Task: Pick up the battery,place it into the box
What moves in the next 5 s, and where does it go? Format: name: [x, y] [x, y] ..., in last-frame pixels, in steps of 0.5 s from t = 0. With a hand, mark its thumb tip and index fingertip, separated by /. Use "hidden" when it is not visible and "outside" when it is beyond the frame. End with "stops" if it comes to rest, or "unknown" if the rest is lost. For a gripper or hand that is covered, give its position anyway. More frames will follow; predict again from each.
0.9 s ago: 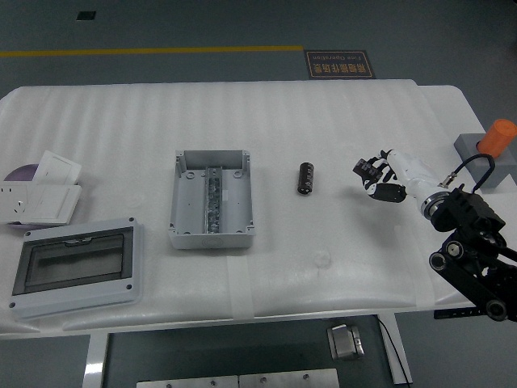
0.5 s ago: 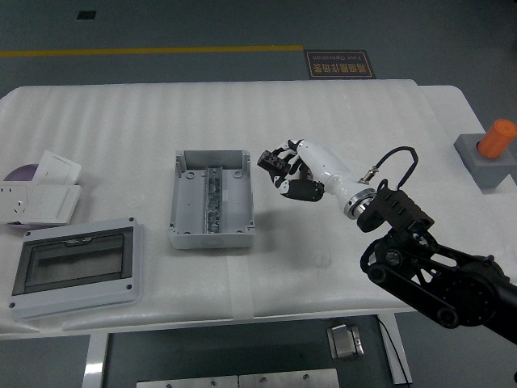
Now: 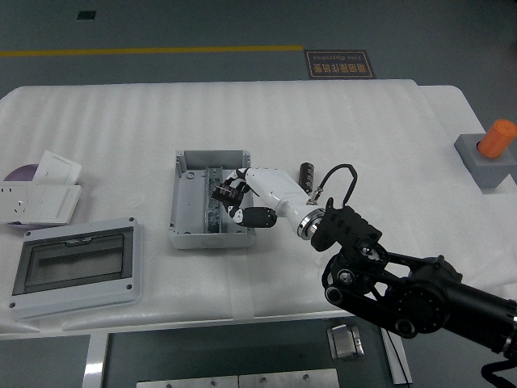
short black cylindrical battery: [228, 195] [237, 222] [237, 222] [237, 222] [237, 222] [237, 222] [237, 222] [237, 222] [234, 221] stops
slim dark cylindrical battery: [305, 178] [305, 178] [305, 178] [305, 178] [305, 178] [305, 177] [293, 159] [254, 169] [237, 190] [241, 196] [241, 196]
right robot hand: [229, 208]/[225, 183] [229, 200]/[233, 151] [281, 195]/[285, 153] [309, 194]/[312, 154] [302, 195]/[305, 156] [300, 194]/[305, 163] [289, 175]/[294, 142] [252, 187]/[253, 149] [236, 202]/[233, 154] [290, 164]/[304, 121] [363, 139]/[389, 95]

